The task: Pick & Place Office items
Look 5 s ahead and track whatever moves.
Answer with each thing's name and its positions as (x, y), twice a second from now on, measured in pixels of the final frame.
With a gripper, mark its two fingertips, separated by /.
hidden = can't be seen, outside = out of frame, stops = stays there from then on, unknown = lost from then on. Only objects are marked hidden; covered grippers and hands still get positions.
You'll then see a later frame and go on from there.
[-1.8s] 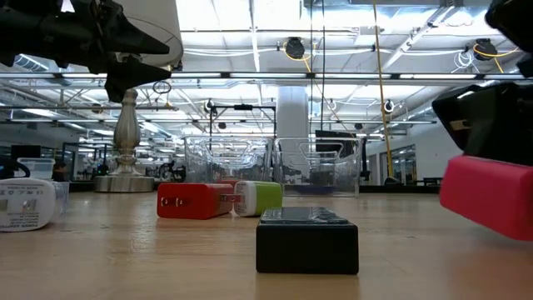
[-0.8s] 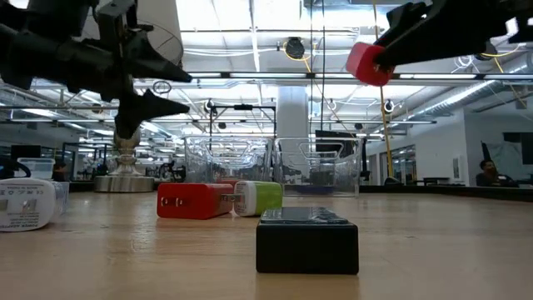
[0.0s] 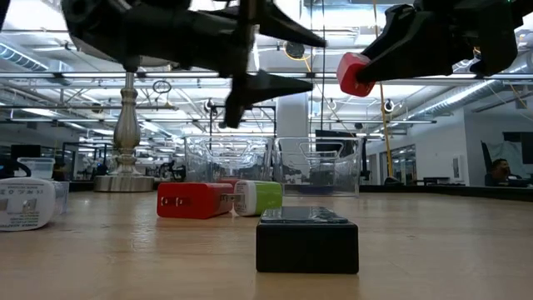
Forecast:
pink charger: (356, 74) (356, 73) (356, 75) (356, 76) (358, 71) (363, 55) (344, 50) (303, 13) (277, 26) (250, 49) (210, 72)
robot's left gripper: (315, 83)/(326, 43) (351, 82)/(366, 42) (359, 82)/(371, 52) (360, 81)/(371, 52) (361, 80)/(371, 55) (365, 67)/(372, 40) (364, 57)/(371, 30) (310, 17)/outside (270, 19)/(277, 7) (255, 54)/(262, 47) (211, 63)/(214, 54)
robot's right gripper: (358, 71)/(352, 66) (358, 70)/(352, 65) (358, 70)/(352, 66) (358, 70)/(351, 66) (358, 70)/(352, 66) (375, 33)/(368, 33) (392, 1)/(382, 10) (415, 42)/(404, 53) (411, 65)/(399, 78) (404, 72)/(394, 83) (402, 81)/(394, 91)

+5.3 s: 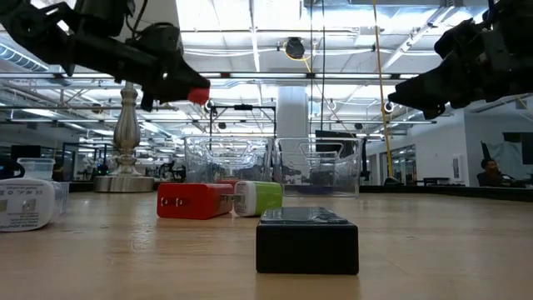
pink charger: (199, 92) (215, 118) (209, 137) (205, 140) (203, 160) (200, 181) stops
robot's left gripper: (205, 93)/(211, 83) (219, 120)/(227, 110) (211, 139)/(221, 131) (207, 144)/(219, 136) (205, 146)/(218, 138) (208, 144)/(216, 139) (210, 142)/(217, 137) (230, 106)/(234, 100) (223, 35)/(223, 25) outside outside
robot's right gripper: (395, 85)/(389, 94) (392, 88)/(388, 96) (393, 90)/(388, 98) (392, 90)/(388, 98) (393, 90)/(388, 98) (393, 94)/(389, 102) (393, 95)/(389, 102) (394, 97)/(390, 104) (394, 95)/(390, 103) (453, 17)/(430, 36) outside

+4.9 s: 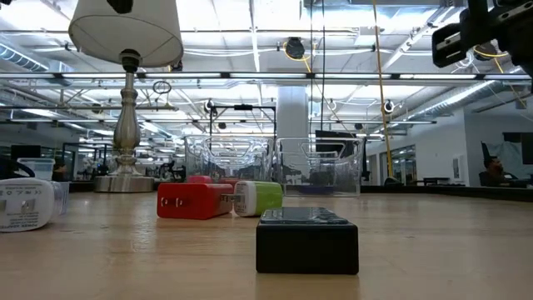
purple and white charger: (22, 204) (22, 204) (22, 204) (22, 204) (22, 204) (22, 204) (22, 204) (22, 204) (22, 204) (22, 204) (35, 205)
robot's right gripper: outside outside outside outside/(447, 1) outside/(447, 1) outside/(446, 4) stops

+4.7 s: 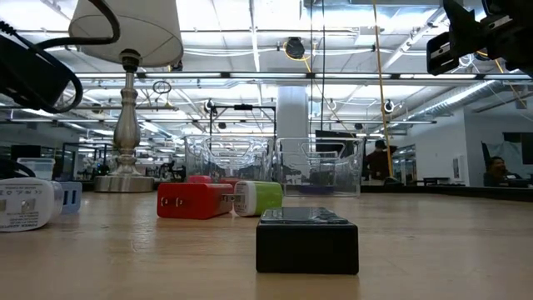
dark blue charger: hidden hidden hidden (23, 207) (23, 207) (23, 207) (23, 207) (23, 207) (21, 205) (24, 204) (141, 102)
purple and white charger: (22, 204) (44, 205) (66, 206) (84, 207) stops
light blue charger: (48, 197) hidden hidden hidden hidden hidden hidden hidden hidden hidden (33, 197)
robot's left gripper: outside outside (16, 212)/outside (50, 164)/(10, 169) (109, 123)/(73, 117) (129, 115)/(100, 109) (107, 160)/(31, 160) (76, 199)/(6, 208) (63, 232)/outside (71, 229)/(28, 240) (152, 114)/(138, 111)

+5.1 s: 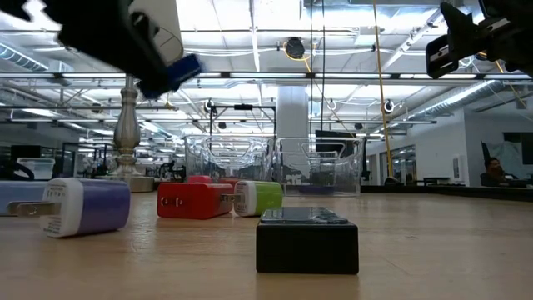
dark blue charger: (170, 77) (260, 38) (279, 27) (281, 23) (283, 22) (286, 28) (287, 28) (286, 28) (290, 35) (329, 4) (349, 15)
robot's left gripper: (180, 86)/(171, 84) (271, 46)/(275, 28) (287, 29)/outside (282, 38)/outside (281, 39)/outside (283, 48)/outside (283, 43)/(287, 1) (281, 38)/outside (269, 12)/outside (203, 7)/outside (173, 49)/(167, 20)
robot's right gripper: outside/(441, 12) (426, 32)/(408, 47) (382, 11)/(362, 24) (325, 13)/(304, 16) (315, 9)/(302, 11) (312, 9)/(304, 11) (311, 11)/(305, 12) (309, 17)/(304, 19) (313, 18)/(308, 21) outside (370, 3)/(365, 8)

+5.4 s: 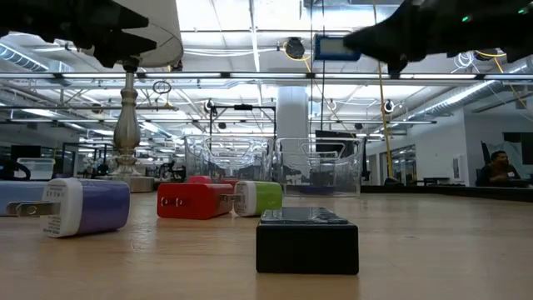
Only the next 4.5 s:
dark blue charger: (337, 47) (331, 104) (327, 139) (328, 142) (332, 145) (334, 171) (332, 183) stops
robot's left gripper: (157, 43)/(149, 20) (161, 58)/(157, 44) (162, 61)/(159, 47) (162, 62)/(159, 46) (162, 62)/(159, 46) (162, 62)/(159, 46) (162, 62)/(159, 46) (161, 63)/(158, 47) (162, 60)/(159, 42) (163, 57)/(161, 32)
robot's right gripper: (349, 41)/(348, 45) (334, 99)/(337, 102) (333, 128)/(336, 129) (333, 128)/(336, 130) (338, 132)/(342, 133) (338, 133)/(343, 134) (337, 133)/(343, 135) (325, 106)/(329, 109) (326, 50)/(323, 57) (369, 4)/(356, 16)

